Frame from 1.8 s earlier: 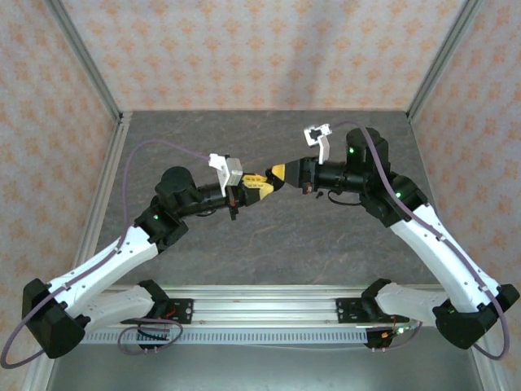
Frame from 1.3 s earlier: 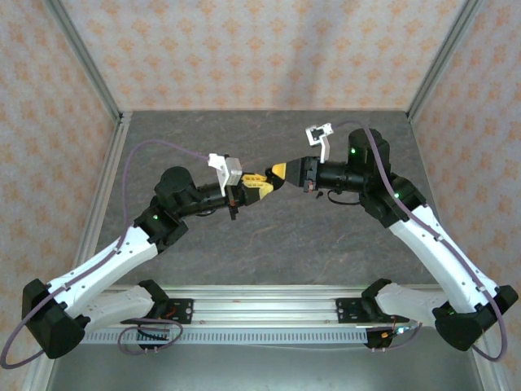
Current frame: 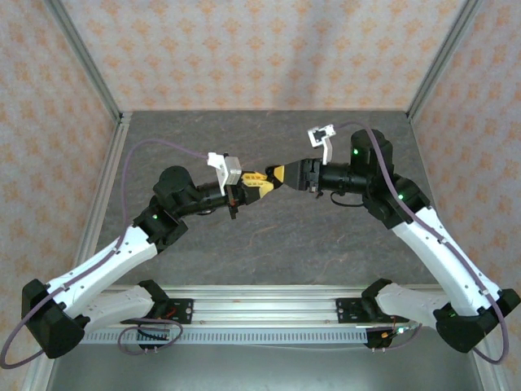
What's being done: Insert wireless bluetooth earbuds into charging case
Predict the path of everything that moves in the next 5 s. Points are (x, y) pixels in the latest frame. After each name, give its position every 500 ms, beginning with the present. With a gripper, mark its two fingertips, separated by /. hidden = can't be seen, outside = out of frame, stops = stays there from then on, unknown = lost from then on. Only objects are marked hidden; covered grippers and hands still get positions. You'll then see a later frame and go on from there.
black charging case: (274, 178) (278, 172) (281, 167) (285, 162) (290, 159) (296, 156) (297, 157) (298, 158) (292, 169) (284, 177) (280, 182)
black earbud: (274, 176) (277, 171) (281, 165) (285, 161) (290, 160) (295, 159) (295, 159) (296, 160) (292, 170) (284, 179) (280, 183)
robot's left gripper: (270, 181)/(270, 181) (270, 178)/(270, 178) (275, 171)/(275, 171) (281, 167)/(281, 167) (282, 163)/(285, 169) (286, 161)/(292, 175) (297, 161)/(303, 176) (300, 163)/(303, 168) (294, 174)/(296, 178) (283, 184)/(285, 188) (280, 189)/(282, 193)
robot's right gripper: (276, 175)/(282, 170) (287, 167)/(297, 166) (282, 164)/(289, 169) (284, 157)/(286, 161) (288, 156)/(289, 159) (298, 152)/(300, 153) (300, 153)/(302, 154) (302, 154)/(304, 155) (315, 151)/(327, 152) (320, 181)/(332, 185) (317, 194)/(326, 197)

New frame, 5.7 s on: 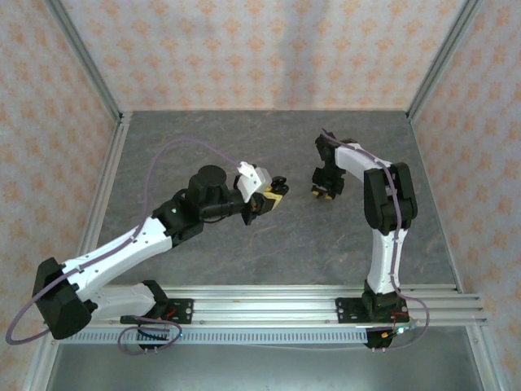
black charging case: (278, 186) (275, 189) (262, 184) (269, 176) (288, 167) (295, 165) (300, 164) (302, 164) stops
black earbud: (278, 187) (275, 190) (263, 186) (270, 179) (289, 170) (296, 167) (300, 167) (302, 166) (303, 166) hidden hidden
robot's left gripper: (279, 192)/(281, 196) (275, 194)/(276, 198) (265, 195)/(267, 199) (264, 183)/(266, 187) (290, 169)/(292, 173) (301, 169)/(303, 172) (304, 169)/(306, 172) stops
robot's right gripper: (317, 195)/(325, 197) (319, 196)/(323, 196) (327, 176)/(329, 177) (337, 162)/(338, 162) (323, 160)/(324, 160) (317, 155)/(317, 155) (311, 156)/(311, 156) (308, 157)/(308, 157) (307, 161)/(308, 161) (304, 162)/(310, 161) (302, 159)/(312, 158)

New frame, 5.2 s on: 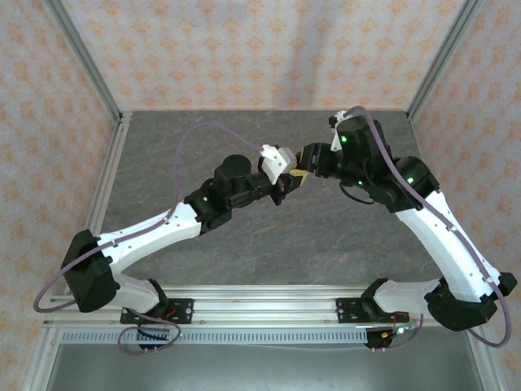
black charging case: (304, 162) (302, 176) (300, 184) (298, 185) (293, 181) (283, 176) (278, 182) hidden hidden hidden (339, 206)
robot's left gripper: (305, 167)/(308, 170) (303, 181)/(305, 185) (301, 191)/(302, 195) (296, 187)/(297, 191) (295, 187)/(297, 190) (281, 177)/(283, 180) (280, 187)/(283, 189) (303, 208)/(306, 209) (337, 209)/(340, 211) (341, 204)/(350, 209) (326, 182)/(337, 190)
robot's right gripper: (303, 156)/(315, 155) (306, 152)/(319, 153) (289, 165)/(290, 165) (290, 170)/(290, 170) (293, 172)/(297, 172) (311, 174)/(321, 174) (320, 197)/(341, 198) (335, 214)/(359, 219) (345, 212)/(372, 219) (351, 212)/(380, 219) (359, 203)/(391, 211)

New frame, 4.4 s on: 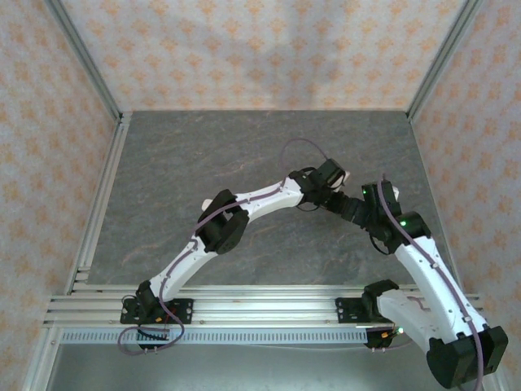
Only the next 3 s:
robot's left gripper: (342, 205)/(349, 208) (331, 196)/(342, 203) (253, 146)/(272, 155) (153, 167)/(185, 167) (146, 191)/(177, 189) (160, 182)/(189, 183) (162, 177)/(190, 177)
robot's right gripper: (349, 212)/(378, 220) (357, 206)/(389, 215) (364, 192)/(398, 197) (356, 192)/(387, 194) (356, 182)/(385, 186) (356, 177)/(385, 183) (359, 178)/(388, 184)

